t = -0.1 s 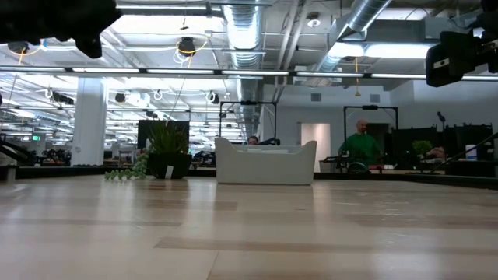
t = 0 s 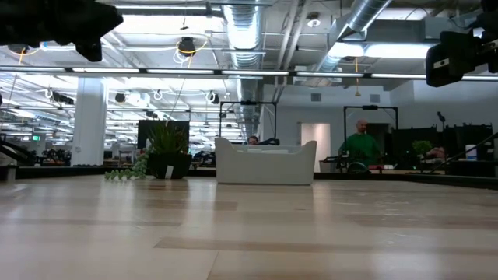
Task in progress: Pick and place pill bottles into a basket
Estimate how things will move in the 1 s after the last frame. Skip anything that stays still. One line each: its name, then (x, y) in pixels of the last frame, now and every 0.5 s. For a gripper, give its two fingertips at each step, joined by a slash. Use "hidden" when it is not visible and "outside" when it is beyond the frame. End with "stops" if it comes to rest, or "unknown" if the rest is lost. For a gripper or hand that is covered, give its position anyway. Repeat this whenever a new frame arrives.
robot's left gripper: (123, 17)/(118, 11) (121, 57)/(116, 53) (109, 76)/(103, 72)

